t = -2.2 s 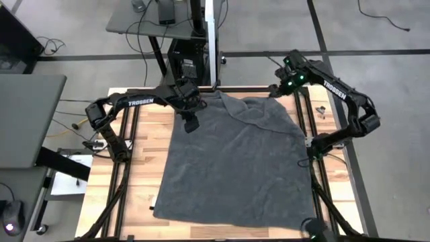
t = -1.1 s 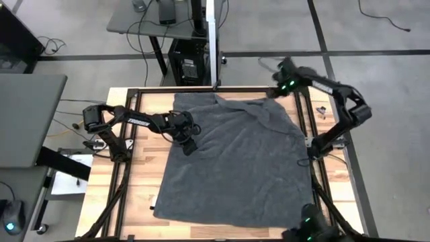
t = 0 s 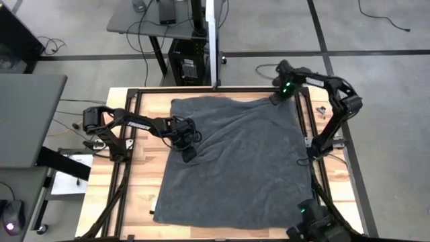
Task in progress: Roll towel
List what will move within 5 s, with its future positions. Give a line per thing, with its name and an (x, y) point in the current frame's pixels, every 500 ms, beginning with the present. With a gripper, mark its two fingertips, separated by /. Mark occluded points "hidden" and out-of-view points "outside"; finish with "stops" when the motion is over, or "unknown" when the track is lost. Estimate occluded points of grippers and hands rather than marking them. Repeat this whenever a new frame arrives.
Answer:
gray towel: (234, 164) (233, 165) (230, 164) (226, 163) (223, 161) (223, 162) (224, 165) (222, 175) stops
robot's left gripper: (190, 157)/(191, 160) (185, 150)/(187, 153) (182, 119)/(184, 121) (167, 114)/(170, 116) (173, 110)/(176, 113) (178, 153)/(178, 157) (173, 193)/(174, 198) (162, 198)/(163, 203) (165, 190)/(166, 195) (166, 148)/(169, 150) (162, 128)/(166, 129)
robot's right gripper: (279, 100)/(283, 98) (269, 98)/(272, 96) (259, 128)/(261, 125) (261, 157)/(263, 154) (256, 155)/(258, 152) (258, 172)/(259, 168) (268, 195)/(269, 191) (269, 208)/(269, 204) (259, 198)/(260, 194) (260, 151)/(264, 148) (258, 137)/(262, 136)

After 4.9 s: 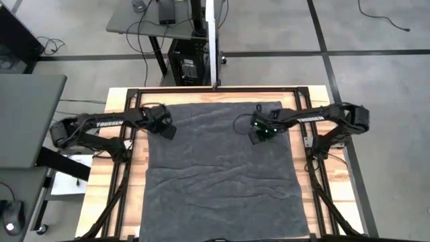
gray towel: (222, 173) (221, 165) (220, 161) (220, 161) (220, 162) (220, 162) (219, 163) (219, 163) (219, 164) (219, 166) (219, 168)
robot's left gripper: (162, 129)/(166, 131) (164, 117)/(167, 119) (167, 104)/(170, 106) (178, 116)/(180, 118) (163, 149)/(167, 151) (163, 155)/(166, 157) (163, 157)/(165, 160) (173, 155)/(175, 157) (168, 187)/(170, 190) (167, 210)/(169, 214) (171, 196)/(172, 200)
robot's right gripper: (259, 138)/(263, 137) (258, 125)/(262, 124) (250, 116)/(252, 115) (252, 129)/(254, 127) (259, 149)/(262, 147) (259, 163)/(262, 161) (259, 171)/(262, 168) (257, 178)/(260, 176) (269, 196)/(272, 194) (268, 213)/(271, 210) (262, 213)/(264, 209)

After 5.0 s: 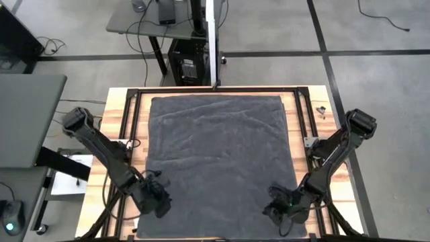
gray towel: (219, 168) (219, 168) (219, 168) (219, 168) (219, 168) (219, 169) (220, 169) (221, 171) (220, 170) (218, 155) (219, 149)
robot's left gripper: (171, 196)/(172, 200) (171, 210)/(170, 219) (169, 232)/outside (169, 235)/outside (170, 232)/outside (169, 232)/outside (164, 232)/(164, 233) (162, 236)/(162, 236) (160, 241)/(160, 241) (160, 176)/(160, 176) (162, 138)/(162, 138)
robot's right gripper: (262, 213)/(264, 209) (253, 227)/(253, 222) (267, 241)/(266, 234) outside/(272, 235) (276, 239)/(275, 227) (278, 239)/(277, 230) (283, 233)/(283, 232) (287, 229)/(287, 229) (291, 234)/(291, 234) (285, 178)/(285, 178) (275, 140)/(275, 140)

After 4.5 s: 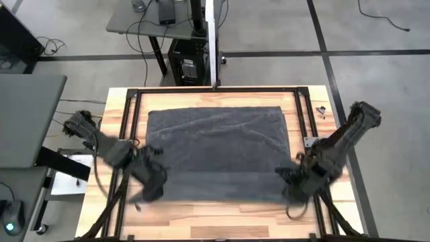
gray towel: (218, 155) (219, 149) (220, 143) (220, 140) (221, 137) (221, 136) (221, 136) (221, 136) (219, 134) (216, 132) (213, 129)
robot's left gripper: (160, 176)/(160, 176) (162, 138)/(162, 138) (164, 122)/(164, 122) (167, 114)/(167, 114) (169, 113)/(169, 113) (163, 101)/(167, 106) (164, 109)/(168, 114) (167, 110)/(169, 115) (167, 113)/(167, 114) (163, 93)/(163, 93) (162, 90)/(163, 92)
robot's right gripper: (285, 178)/(285, 178) (275, 140)/(275, 140) (274, 120)/(274, 120) (273, 116)/(273, 116) (272, 114)/(272, 113) (271, 103)/(276, 100) (261, 110)/(265, 104) (248, 128)/(248, 120) (246, 129)/(246, 121) (246, 129)/(247, 121) (249, 123)/(251, 115)

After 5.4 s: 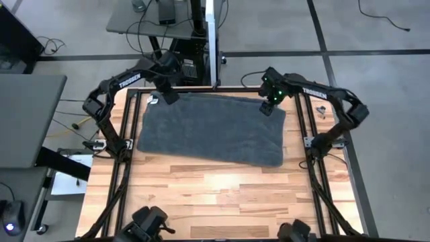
gray towel: (212, 128) (212, 128) (213, 127) (214, 124) (214, 124) (214, 125) (218, 128) (219, 128) (216, 134) (212, 142) (210, 152)
robot's left gripper: (169, 92)/(171, 95) (174, 98)/(175, 101) (172, 99)/(174, 102) (172, 99)/(174, 102) (170, 110)/(172, 113) (160, 133)/(163, 135) (158, 137)/(160, 139) (167, 133)/(169, 136) (171, 115)/(173, 118) (161, 143)/(164, 145) (180, 180)/(183, 182)
robot's right gripper: (264, 109)/(268, 102) (268, 113)/(269, 106) (271, 93)/(271, 93) (272, 95)/(275, 92) (257, 111)/(262, 107) (253, 136)/(258, 130) (260, 140)/(265, 134) (257, 133)/(263, 128) (249, 154)/(256, 150) (253, 159)/(260, 153) (247, 143)/(252, 136)

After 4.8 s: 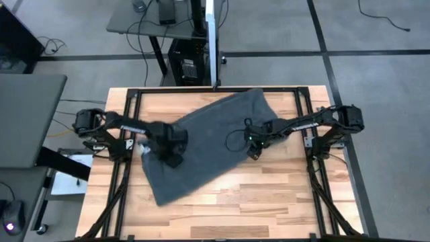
gray towel: (210, 146) (209, 160) (209, 160) (210, 162) (212, 163) (214, 163) (214, 163) (224, 165) stops
robot's left gripper: (165, 162)/(168, 164) (170, 194)/(174, 196) (170, 155)/(173, 158) (165, 176)/(167, 179) (181, 193)/(183, 195) (176, 178)/(179, 180) (189, 140)/(191, 143) (166, 143)/(168, 146) (195, 158)/(195, 161) (186, 173)/(186, 177) (191, 163)/(192, 167)
robot's right gripper: (252, 150)/(258, 143) (258, 146)/(262, 138) (250, 166)/(256, 160) (244, 164)/(251, 159) (238, 146)/(244, 140) (242, 149)/(247, 142) (231, 169)/(238, 164) (244, 175)/(251, 169) (238, 165)/(244, 159) (240, 176)/(245, 169) (237, 173)/(243, 166)

